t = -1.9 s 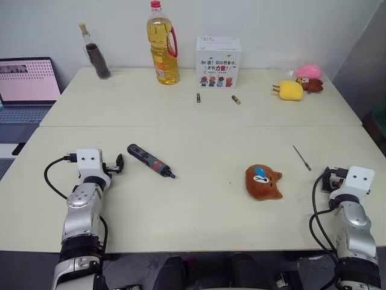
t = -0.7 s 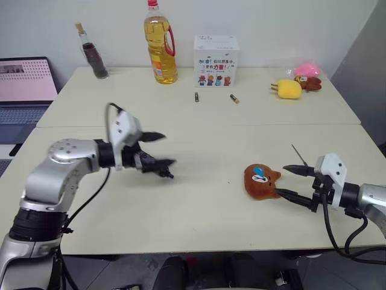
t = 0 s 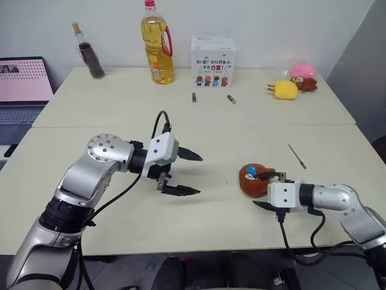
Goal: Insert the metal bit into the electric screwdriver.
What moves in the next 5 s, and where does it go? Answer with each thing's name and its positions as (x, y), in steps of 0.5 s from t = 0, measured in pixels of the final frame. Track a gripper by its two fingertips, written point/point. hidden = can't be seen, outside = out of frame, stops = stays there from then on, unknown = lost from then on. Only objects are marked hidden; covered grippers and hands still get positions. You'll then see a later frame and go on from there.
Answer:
brown bear plush: (256, 180) (262, 172) (273, 89) (274, 89) (274, 99) (277, 102) (282, 103) stops
black electric screwdriver: (146, 161) (149, 161) (147, 161) (147, 161) (146, 161) (147, 160) (150, 158) (150, 158) (150, 158) (157, 153) (170, 144)
left gripper: (203, 160)/(201, 192) (205, 158)/(203, 190) (201, 127)/(206, 157) (191, 126)/(199, 155) (193, 124)/(201, 153) (169, 136)/(169, 165) (152, 149)/(143, 175) (159, 155)/(148, 178) (167, 161)/(153, 182) (176, 155)/(165, 171) (189, 143)/(184, 152)
right gripper: (252, 201)/(253, 176) (263, 179)/(265, 165) (271, 97)/(280, 88) (269, 95)/(279, 87) (266, 99)/(286, 89) (241, 145)/(257, 125) (224, 184)/(237, 158) (223, 190)/(236, 164) (221, 196)/(236, 170) (221, 195)/(237, 171) (223, 193)/(240, 169)

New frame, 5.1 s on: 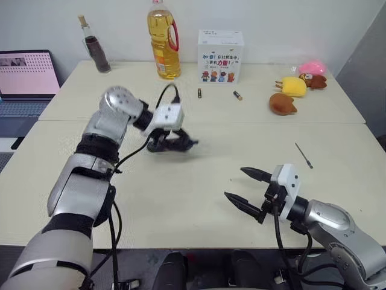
black electric screwdriver: (173, 142) (217, 127) (215, 143) (206, 147) stops
metal screwdriver bit: (305, 156) (301, 154) (302, 155) (300, 154) hidden (299, 154) (298, 154) (299, 154) (279, 132) (227, 75) (219, 80)
left gripper: (191, 141)/(188, 149) (226, 109)/(231, 115) (220, 123)/(227, 130) (206, 127)/(213, 137) (212, 124)/(220, 133) (211, 126)/(219, 134) (209, 127)/(217, 135) (209, 128)/(217, 137) (210, 128)/(217, 136) stops
right gripper: (224, 192)/(240, 169) (231, 174)/(250, 155) (227, 169)/(247, 150) (223, 158)/(244, 134) (258, 147)/(276, 127) (287, 135)/(305, 121) (288, 150)/(303, 140) (291, 153)/(300, 149) (276, 131)/(280, 128) (226, 74)/(229, 70) (215, 77)/(220, 74)

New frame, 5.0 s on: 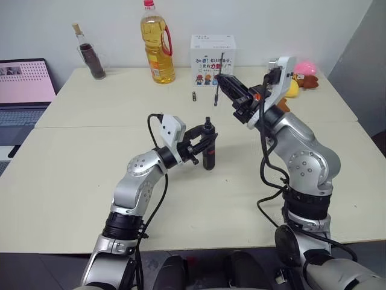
black electric screwdriver: (209, 145) (212, 140) (215, 125) stops
metal screwdriver bit: (219, 80) (223, 78) (232, 71) (226, 67) (220, 72) (221, 74) (222, 75) (222, 76) (221, 76) (222, 77) (222, 81)
left gripper: (210, 125)/(218, 134) (212, 121)/(221, 127) (213, 106)/(224, 111) stops
right gripper: (215, 77)/(220, 74) (221, 75)/(226, 72) (230, 68)/(235, 65) (225, 64)/(229, 61) (218, 69)/(223, 66) (219, 71)/(224, 68) (220, 72)/(225, 69) (220, 72)/(225, 69) (219, 72)/(224, 69) (220, 74)/(225, 71) (219, 78)/(225, 76)

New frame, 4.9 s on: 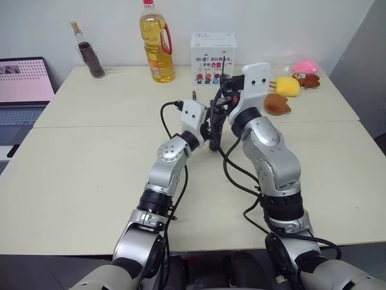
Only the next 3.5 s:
brown bear plush: (277, 105) (277, 105) (277, 105) (277, 105) (270, 102) (282, 105) (285, 106) (279, 104)
black electric screwdriver: (217, 125) (217, 125) (217, 125) (217, 125) (198, 120) (173, 146) (171, 154) (169, 155)
metal screwdriver bit: (222, 80) (221, 82) (221, 82) (221, 82) (206, 77) (208, 129) (213, 148) (210, 150)
left gripper: (213, 108)/(224, 112) (213, 108)/(224, 112) (213, 108)/(224, 112) (213, 108)/(224, 112) (199, 102)/(209, 109) (187, 135)/(189, 145) (189, 147)/(189, 159) (175, 124)/(177, 147)
right gripper: (220, 77)/(224, 75) (219, 80)/(226, 78) (214, 95)/(236, 93) (208, 92)/(239, 86) (261, 105)/(280, 89) (244, 171)/(258, 148) (245, 171)/(263, 148) (246, 172)/(262, 147)

